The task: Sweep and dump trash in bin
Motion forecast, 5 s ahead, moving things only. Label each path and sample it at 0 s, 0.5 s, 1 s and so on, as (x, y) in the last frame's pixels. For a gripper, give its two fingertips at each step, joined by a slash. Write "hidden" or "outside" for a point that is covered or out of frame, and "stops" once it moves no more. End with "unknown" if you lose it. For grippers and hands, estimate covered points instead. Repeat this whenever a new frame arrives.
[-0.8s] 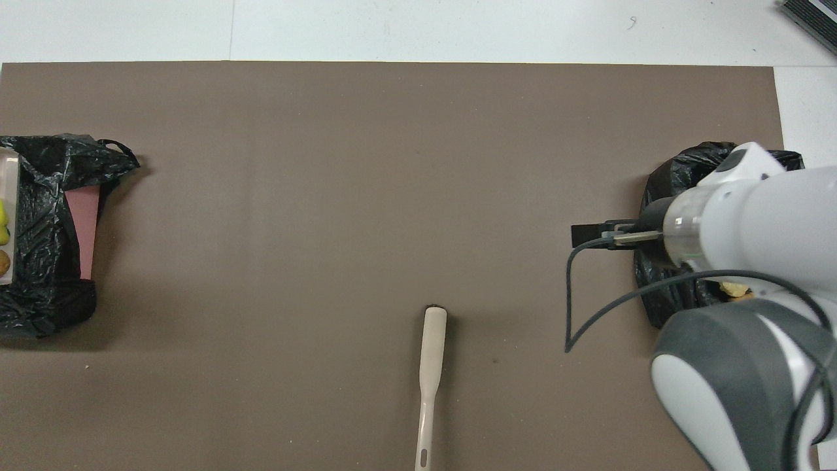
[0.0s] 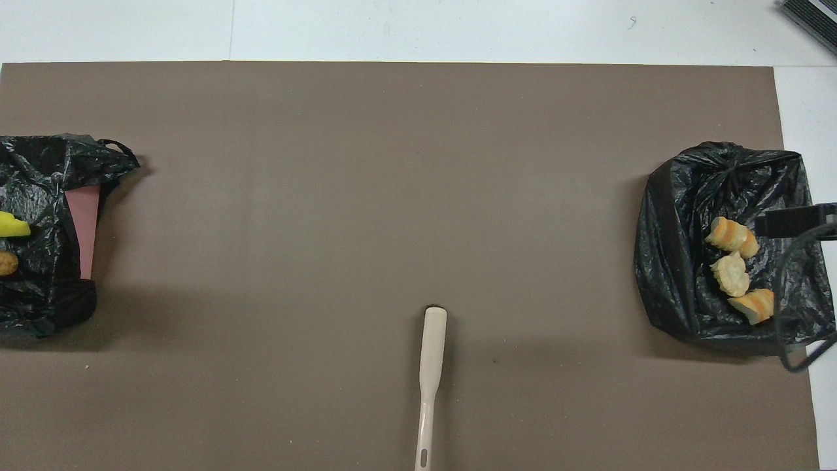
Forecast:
beige dustpan: hidden hidden (5, 212) (110, 200) (205, 195) (298, 193) (377, 193) (402, 192) (416, 191) stops
robot's left gripper: outside outside outside (10, 252)/outside (155, 256)/(136, 246) (277, 257)/(259, 250) (364, 248)/(348, 245) (404, 240)/(388, 239) (433, 233)/(401, 235) (387, 198)/(336, 207) (284, 167)/(229, 176)

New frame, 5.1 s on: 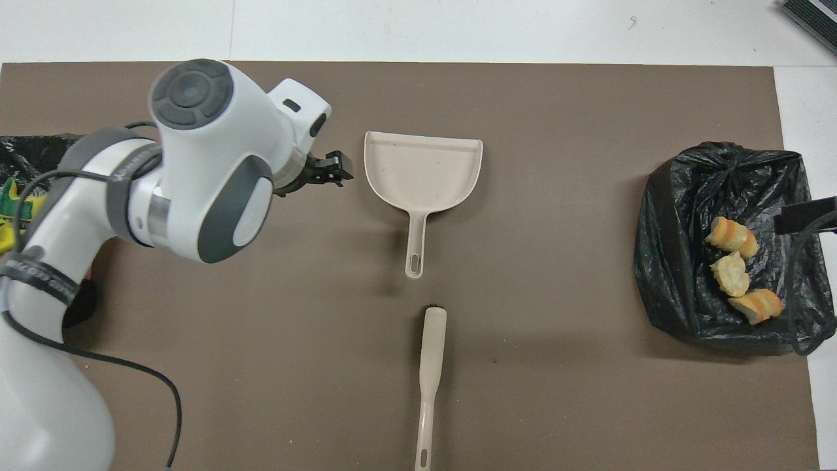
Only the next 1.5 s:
robot's left gripper: (254, 164)/(197, 172) (167, 176)/(104, 177) (140, 200)/(72, 199) (122, 218)/(50, 215)
robot's right gripper: outside/(783, 223) outside/(783, 223) outside/(783, 223) outside/(760, 233)

